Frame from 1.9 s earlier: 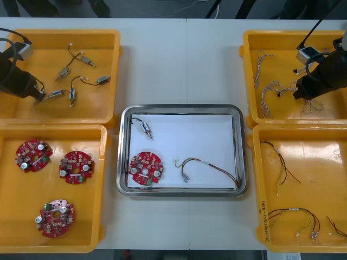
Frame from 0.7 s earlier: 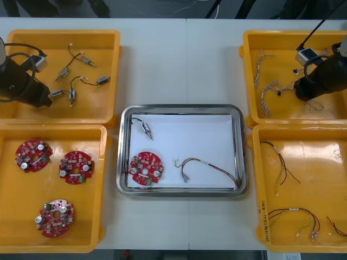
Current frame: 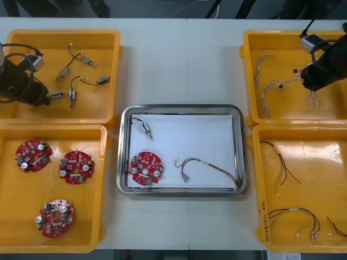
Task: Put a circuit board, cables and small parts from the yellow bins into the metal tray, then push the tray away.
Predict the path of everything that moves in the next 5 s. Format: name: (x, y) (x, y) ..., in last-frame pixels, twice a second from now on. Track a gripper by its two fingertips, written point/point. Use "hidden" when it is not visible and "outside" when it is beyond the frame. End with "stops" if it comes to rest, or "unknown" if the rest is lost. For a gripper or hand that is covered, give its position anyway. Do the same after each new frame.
white twisted cable: (301, 87) (321, 77) (301, 62) (265, 84) (232, 109) (210, 123) (201, 132) (201, 136) (204, 138) (206, 139) (207, 139)
small silver solenoid with wire: (41, 94) hidden hidden hidden hidden (42, 87) (56, 80) (68, 75) (74, 73) (79, 71) (85, 71)
left gripper: (38, 103)/(48, 102) (40, 101)/(44, 100) (40, 101)/(44, 100) (39, 99)/(44, 98) (39, 95)/(44, 94) (40, 88)/(45, 87) (54, 78)/(59, 78) (66, 73)/(71, 74) (71, 71)/(76, 72) (77, 69)/(82, 70) (82, 69)/(87, 69)
right gripper: (303, 82)/(303, 78) (324, 71)/(324, 67) (304, 60)/(304, 56) (265, 81)/(265, 77) (231, 107)/(231, 103) (209, 122)/(209, 118) (200, 132)/(200, 128) (200, 137)/(200, 132) (202, 140)/(202, 133) (204, 142)/(204, 134) (219, 124)/(221, 113)

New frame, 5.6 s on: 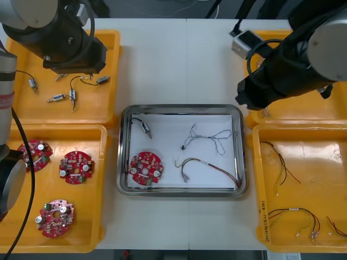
small silver solenoid with wire: (91, 70) (116, 81) (138, 96) (148, 122) hidden hidden hidden hidden (156, 128) stops
left gripper: (89, 68)/(94, 69) (114, 78)/(119, 79) (136, 94)/(142, 94) (147, 122)/(152, 123) (150, 125)/(156, 126) (154, 129)/(159, 129) (150, 127)/(157, 128) (135, 119)/(145, 120) (120, 111)/(134, 112) (87, 103)/(102, 105) (48, 109)/(62, 111)
right gripper: (237, 101)/(241, 89) (284, 101)/(292, 88) (323, 105)/(334, 91) (335, 123)/(345, 109) (336, 128)/(346, 115) (338, 132)/(346, 120) (339, 135)/(346, 123) (338, 135)/(346, 123) (337, 135)/(346, 123) (324, 131)/(335, 118) (291, 127)/(301, 113)

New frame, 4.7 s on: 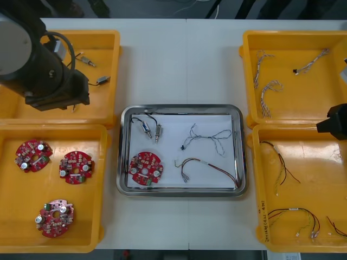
left gripper: (72, 100)/(87, 102) (33, 116)/(46, 118) (20, 132)/(33, 132) (18, 141)/(31, 142) stops
right gripper: (318, 129)/(329, 116) (273, 125)/(282, 111) (237, 146)/(240, 134) (206, 170)/(207, 162) (195, 188)/(196, 184) (192, 197)/(192, 192) (189, 205)/(189, 201) (185, 202)/(185, 198) (181, 198)/(182, 194) (182, 196)/(182, 192) (175, 196)/(176, 191)

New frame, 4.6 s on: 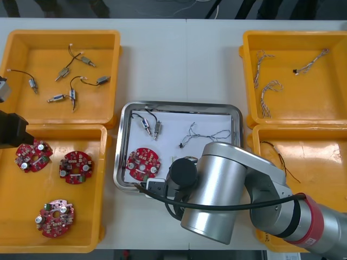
white twisted cable: (205, 138) (205, 138) (205, 138) (205, 138) (207, 138) (207, 134) (208, 125) (210, 115) (213, 105) (213, 98) (213, 92)
small silver solenoid with wire: (156, 125) (156, 125) (156, 125) (156, 125) (157, 123) (159, 118) (160, 112) (162, 103) (164, 95) (165, 88) (165, 82)
metal tray: (179, 148) (179, 148) (179, 148) (179, 148) (180, 147) (181, 143) (183, 135) (186, 125) (189, 115) (190, 108) (190, 101)
round red circuit board: (143, 164) (143, 164) (143, 164) (143, 164) (144, 162) (144, 157) (147, 150) (151, 142) (156, 133) (157, 126) (157, 118)
red and black cable: (203, 169) (203, 169) (203, 169) (203, 169) (204, 169) (204, 164) (206, 155) (210, 144) (214, 133) (214, 125) (213, 118)
small silver solenoid with wire: (144, 123) (144, 123) (144, 123) (144, 123) (146, 121) (148, 116) (149, 110) (151, 102) (154, 95) (155, 88) (155, 81)
right gripper: (182, 196)/(182, 191) (175, 195)/(175, 191) (174, 194)/(174, 190) (173, 194)/(173, 190) (173, 193)/(173, 189) (176, 190)/(176, 185) (180, 181)/(180, 177) (184, 171)/(184, 167) (188, 161)/(188, 156) (187, 152)/(187, 148) (187, 144)/(187, 140)

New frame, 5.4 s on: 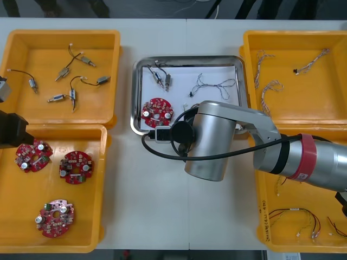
white twisted cable: (213, 87) (212, 79) (210, 73) (209, 69) (208, 62) (209, 58) (209, 57) (209, 56) hidden hidden (209, 56)
small silver solenoid with wire: (165, 77) (165, 69) (164, 62) (163, 58) (163, 51) (164, 47) (165, 45) (165, 45) hidden (165, 45) (165, 45)
metal tray: (190, 95) (188, 88) (186, 81) (185, 75) (185, 68) (186, 64) stops
round red circuit board: (157, 113) (156, 104) (155, 97) (153, 91) (153, 84) (154, 79) stops
red and black cable: (213, 113) (211, 105) (210, 97) (208, 92) (208, 85) (208, 81) (207, 82) (207, 82) (207, 82) hidden (207, 82)
small silver solenoid with wire: (156, 76) (155, 69) (154, 62) (154, 57) (154, 50) (155, 46) stops
right gripper: (186, 139)/(186, 134) (185, 130)/(186, 125) (184, 122)/(185, 117) (182, 116)/(183, 111) (182, 108)/(183, 103) (184, 102)/(184, 98) (184, 101)/(184, 97) (184, 103)/(184, 99) (185, 107)/(186, 103) (191, 117)/(192, 112) (221, 106)/(222, 100)

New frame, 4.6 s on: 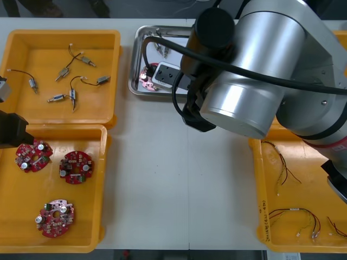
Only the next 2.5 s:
right gripper: (192, 119)/(194, 114) (228, 102)/(229, 96) (286, 102)/(295, 90) (322, 132)/(331, 118) (332, 148)/(340, 135) (331, 148)/(340, 135)

